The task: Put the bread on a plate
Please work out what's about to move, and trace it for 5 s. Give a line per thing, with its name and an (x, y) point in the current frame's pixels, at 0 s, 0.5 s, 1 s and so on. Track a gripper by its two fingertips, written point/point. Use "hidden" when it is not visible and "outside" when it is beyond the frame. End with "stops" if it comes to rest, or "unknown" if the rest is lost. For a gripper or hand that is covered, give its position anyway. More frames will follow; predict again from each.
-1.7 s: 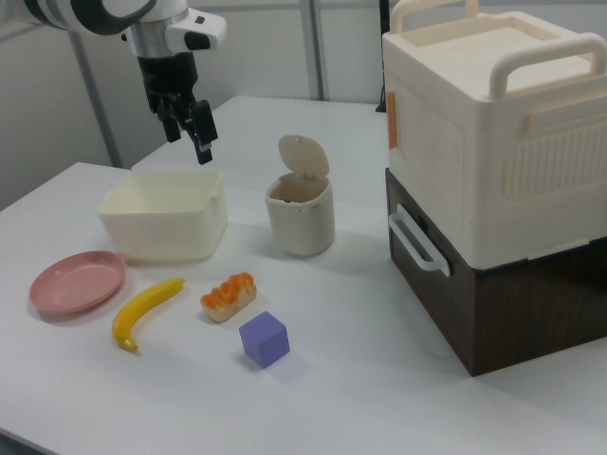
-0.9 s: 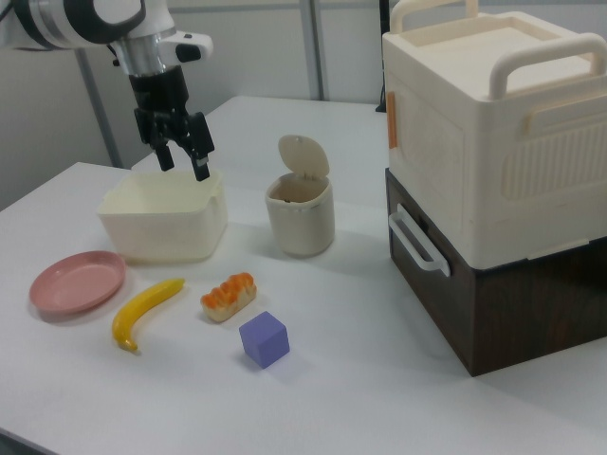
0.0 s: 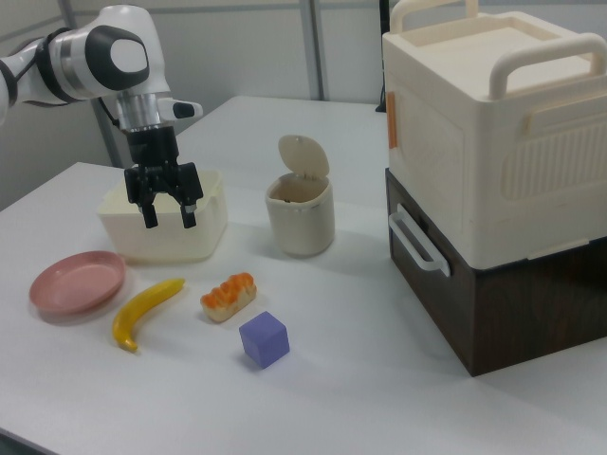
orange-topped bread: (229, 297) (229, 297) (229, 297) (229, 297) (229, 297) (229, 296) (229, 292) (230, 289) (217, 285) (162, 281) (106, 277)
gripper: (191, 228)/(156, 229) (199, 239)/(164, 242) (212, 253)/(177, 259) (223, 264)/(188, 270) (241, 273)/(203, 282) (252, 277)/(216, 283) (251, 292)/(217, 297) (241, 298)/(231, 300) (226, 277)/(220, 278) (135, 257)/(131, 258) (100, 266)/(97, 267)

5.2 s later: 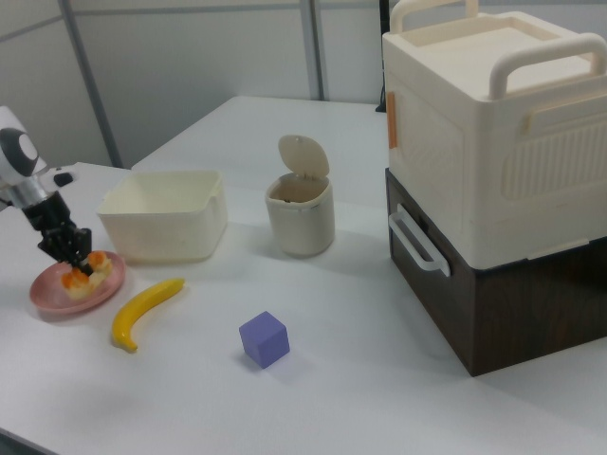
gripper: (91, 275)/(88, 276) (82, 272)/(79, 273) (91, 271)/(75, 273) (96, 260)/(69, 263) (136, 198)/(112, 191) (181, 158)/(154, 148) (225, 163)/(203, 143) (237, 161)/(212, 138) (229, 156)/(203, 134) (225, 157)/(199, 135) (228, 155)/(194, 137)

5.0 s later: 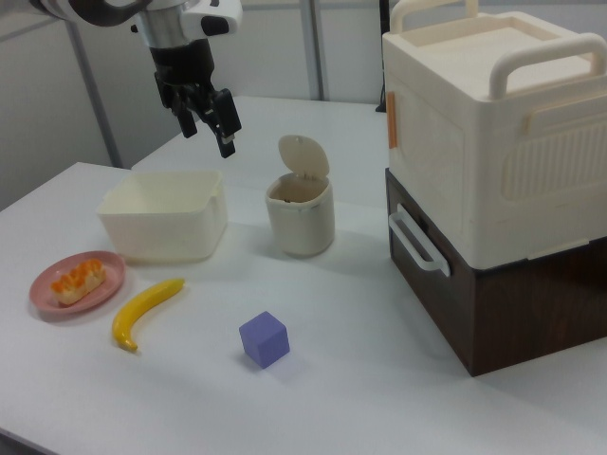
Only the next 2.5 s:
gripper: (228, 155)/(194, 137) (227, 155)/(192, 137) (226, 155)/(191, 137) (221, 153)/(186, 136) (220, 155)/(185, 137) (216, 161)/(182, 144)

